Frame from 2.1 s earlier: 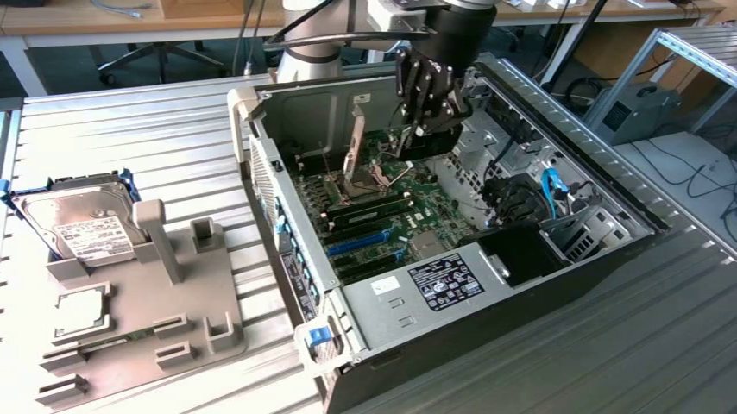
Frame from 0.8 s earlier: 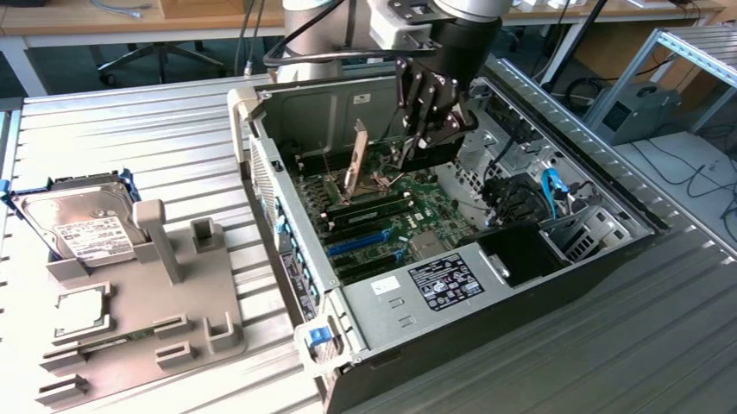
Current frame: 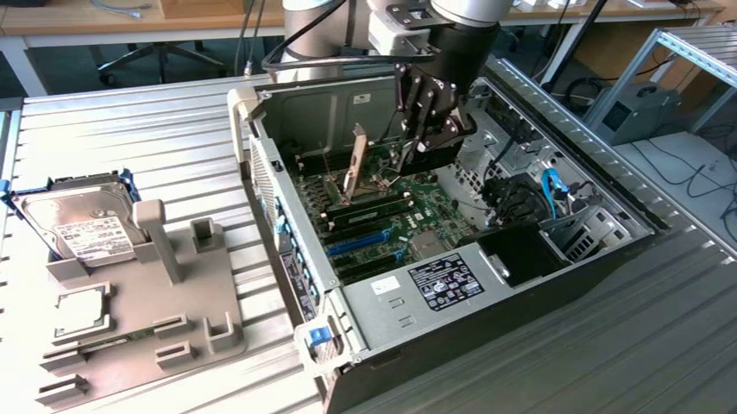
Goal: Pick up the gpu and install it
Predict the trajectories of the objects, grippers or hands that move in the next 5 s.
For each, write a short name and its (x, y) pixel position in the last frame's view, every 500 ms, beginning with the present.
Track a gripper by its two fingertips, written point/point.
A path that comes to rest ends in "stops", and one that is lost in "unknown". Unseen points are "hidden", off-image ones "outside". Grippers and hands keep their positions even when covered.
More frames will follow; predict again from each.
graphics card with metal bracket: (403, 159) (402, 160) (401, 162) (401, 163) (401, 166) (400, 168) (400, 170) stops
gripper: (408, 149)/(415, 158) (407, 151)/(413, 160) (406, 152)/(413, 162) (406, 154)/(412, 163) (405, 156)/(412, 166) (405, 158)/(412, 168) (405, 160)/(411, 170) stops

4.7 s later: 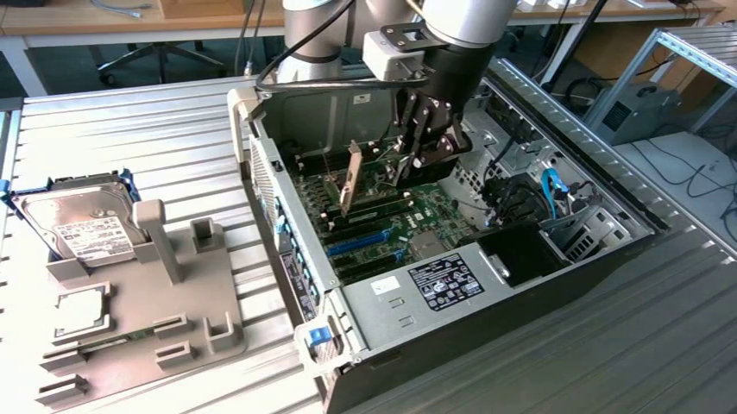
graphics card with metal bracket: (400, 174) (400, 175) (400, 176) (400, 177) (399, 179) (398, 180) (397, 182) (394, 183) (391, 185) (389, 187) (385, 189)
gripper: (404, 164)/(411, 173) (404, 165)/(411, 175) (404, 167)/(411, 176) (404, 168)/(411, 177) (404, 169)/(410, 178) (404, 170)/(410, 179) (403, 171)/(409, 181) (400, 173)/(406, 182) (398, 174)/(404, 184) (395, 177)/(401, 186) (392, 179)/(398, 188)

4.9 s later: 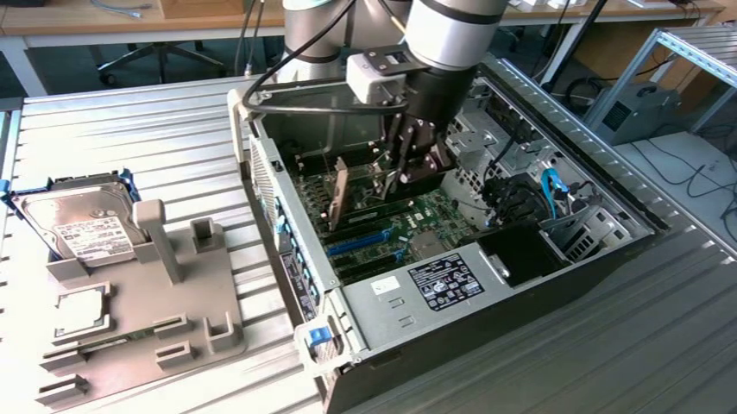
graphics card with metal bracket: (386, 189) (382, 190) (379, 192) (375, 194) (373, 196) (370, 198) (368, 201) (365, 204) stops
gripper: (393, 178)/(399, 188) (390, 180)/(396, 190) (386, 182)/(393, 192) (384, 184)/(390, 194) (381, 187)/(387, 196) (378, 189)/(384, 198) (376, 191)/(382, 200) (374, 193)/(380, 203) (372, 195)/(377, 205) stops

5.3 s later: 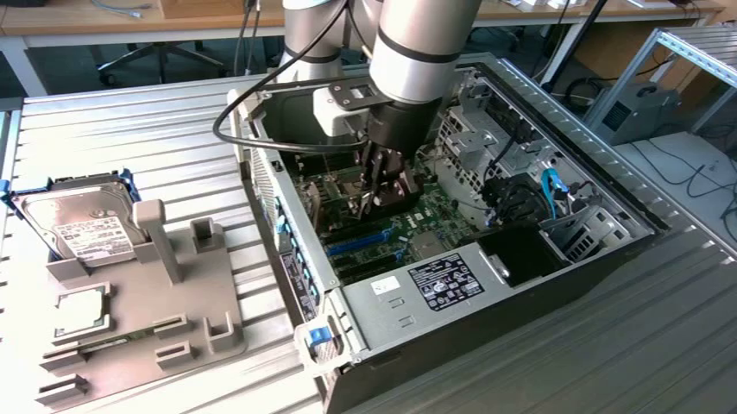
graphics card with metal bracket: (360, 208) (359, 209) (358, 212) (356, 214) (355, 216) (352, 218) (352, 221) (352, 222) stops
gripper: (368, 199)/(374, 209) (368, 200)/(374, 210) (367, 202)/(373, 212) (365, 205)/(371, 215) (364, 208)/(369, 218) (361, 211)/(367, 220) (360, 212)/(366, 222) (360, 213)/(366, 223) (360, 215)/(366, 225) stops

